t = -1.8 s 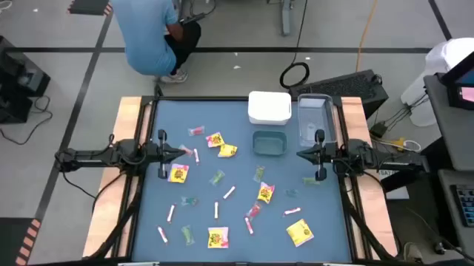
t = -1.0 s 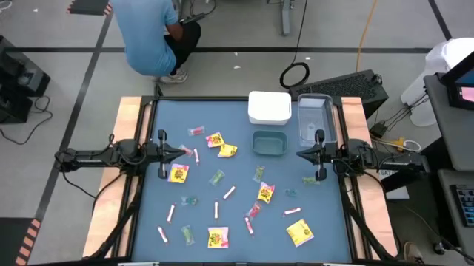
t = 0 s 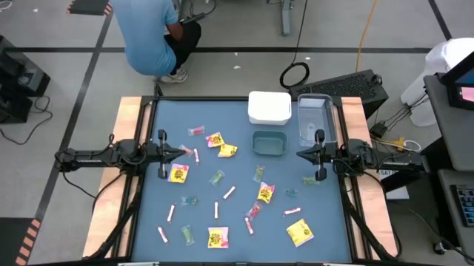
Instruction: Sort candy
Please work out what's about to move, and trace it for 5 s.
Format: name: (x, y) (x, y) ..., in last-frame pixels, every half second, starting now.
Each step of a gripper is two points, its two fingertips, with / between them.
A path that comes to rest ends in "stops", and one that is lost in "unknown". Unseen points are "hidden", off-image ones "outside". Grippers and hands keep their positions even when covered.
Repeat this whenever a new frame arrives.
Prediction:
robot's left gripper: (186, 152)/(186, 153) (186, 152)/(186, 153) (186, 152)/(186, 153) (186, 152)/(186, 153) (186, 152)/(186, 153) (186, 152)/(186, 153) (186, 152)/(186, 153) (186, 152)/(186, 153) (186, 152)/(186, 153) (175, 141)/(175, 141) (175, 143)/(175, 144)
robot's right gripper: (297, 153)/(297, 153) (297, 153)/(297, 153) (297, 153)/(297, 153) (297, 153)/(297, 153) (297, 153)/(297, 153) (300, 151)/(300, 151) (307, 140)/(307, 140) (296, 145)/(296, 145) (282, 158)/(282, 158) (274, 174)/(274, 174) (276, 192)/(276, 192)

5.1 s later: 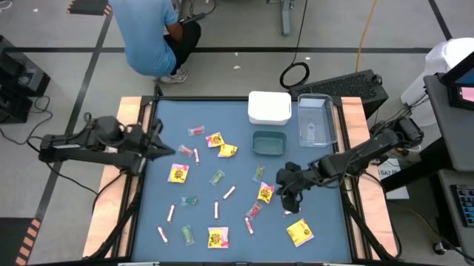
yellow and pink candy packet: (266, 192) (266, 192) (266, 192) (266, 192) (266, 192) (266, 192) (266, 192) (266, 192) (265, 192) (257, 188) (250, 181)
robot's left gripper: (179, 153)/(178, 154) (197, 160)/(197, 161) (202, 163)/(201, 164) (204, 164)/(204, 165) (205, 155)/(205, 156) (206, 152)/(206, 153) (208, 151)/(208, 152) (211, 154)/(211, 155) (216, 162)/(216, 163) (218, 168)/(218, 169) (220, 168)/(219, 169)
robot's right gripper: (277, 194)/(277, 194) (275, 194)/(275, 194) (270, 188)/(270, 188) (265, 193)/(267, 189) (267, 200)/(266, 188) (270, 202)/(269, 191) (271, 203)/(270, 193) (270, 204)/(269, 194) (269, 198)/(269, 195) (262, 198)/(262, 198) (252, 184)/(252, 184)

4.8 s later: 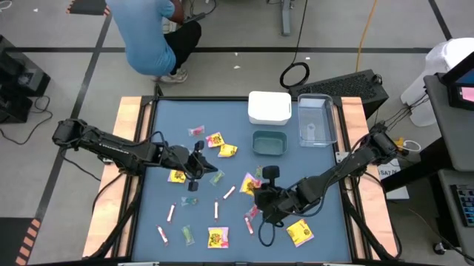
yellow and pink candy packet: (250, 185) (251, 174) (252, 167) (254, 170) (254, 176) (253, 180) (254, 180) (256, 179) (257, 176) (259, 164) (262, 150)
robot's left gripper: (218, 169)/(218, 170) (221, 168)/(221, 169) (219, 169)/(219, 170) (217, 175)/(217, 175) (216, 181)/(215, 182) stops
robot's right gripper: (254, 188)/(254, 188) (253, 177)/(253, 177) (259, 169)/(259, 169) (266, 168)/(266, 168) (256, 185)/(256, 185) (257, 186)/(257, 186) (259, 184)/(259, 184) (261, 184)/(261, 184) (260, 182)/(260, 182) (262, 171)/(262, 171) (264, 149)/(264, 149)

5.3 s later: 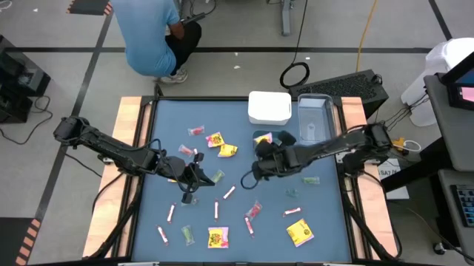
yellow candy packet: (227, 151) (227, 151) (227, 151) (227, 151) (227, 151) (227, 151) (229, 150) (228, 160) (228, 170) (227, 175) (227, 174)
robot's left gripper: (214, 184)/(214, 185) (214, 184)/(214, 185) (214, 184)/(214, 185) (213, 184)/(213, 185) (215, 171)/(215, 173) (221, 151)/(222, 157) (223, 152)/(223, 157) (224, 158)/(224, 158) (221, 173)/(221, 173) stops
robot's right gripper: (266, 146)/(266, 146) (267, 143)/(267, 143) (268, 146)/(269, 145) (259, 161)/(263, 156) (252, 201)/(255, 194) (252, 209)/(254, 202) (248, 208)/(250, 202) (244, 200)/(247, 194) (231, 187)/(236, 176) (228, 183)/(232, 172) (228, 181)/(230, 174)

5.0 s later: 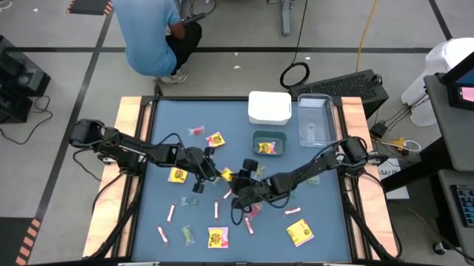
yellow candy packet: (227, 174) (227, 175) (228, 184) (234, 194) (236, 191) (233, 179) (233, 174) (233, 178) (241, 171) (255, 156) (269, 144)
robot's left gripper: (222, 175)/(222, 176) (223, 172)/(222, 177) (214, 171)/(213, 176) (211, 178)/(210, 184) stops
robot's right gripper: (228, 181)/(230, 174) (229, 179)/(230, 177) (232, 185)/(232, 184) (240, 199)/(240, 198) (239, 197)/(239, 196) (238, 179)/(238, 178) (237, 176)/(238, 175) (236, 179)/(237, 178) (236, 180)/(237, 178) (258, 153)/(258, 152) (271, 146)/(272, 145)

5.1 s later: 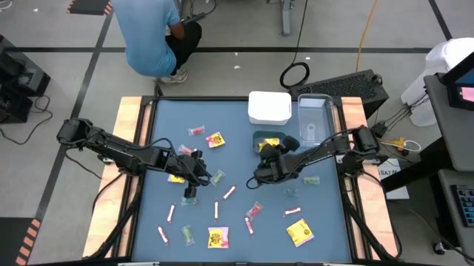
yellow and pink candy packet: (178, 173) (178, 173) (178, 173) (178, 173) (178, 173) (178, 171) (181, 173) (184, 177) (184, 177) (184, 181) (189, 183)
robot's left gripper: (211, 177)/(210, 182) (211, 177)/(210, 182) (207, 184)/(206, 189) (192, 184)/(192, 189) (180, 178)/(181, 184) (178, 175)/(178, 180) (182, 180)/(182, 181) (184, 183)/(184, 184) (183, 181)/(182, 190) (182, 189)/(182, 189) (189, 192)/(189, 192)
robot's right gripper: (274, 145)/(274, 145) (275, 147)/(280, 143) (265, 158)/(273, 151) (251, 196)/(255, 185) (249, 196)/(254, 185) (249, 196)/(254, 185) (249, 196)/(254, 185) (249, 196)/(254, 185) (249, 196)/(254, 185) (249, 196)/(254, 185) (233, 199)/(237, 188)

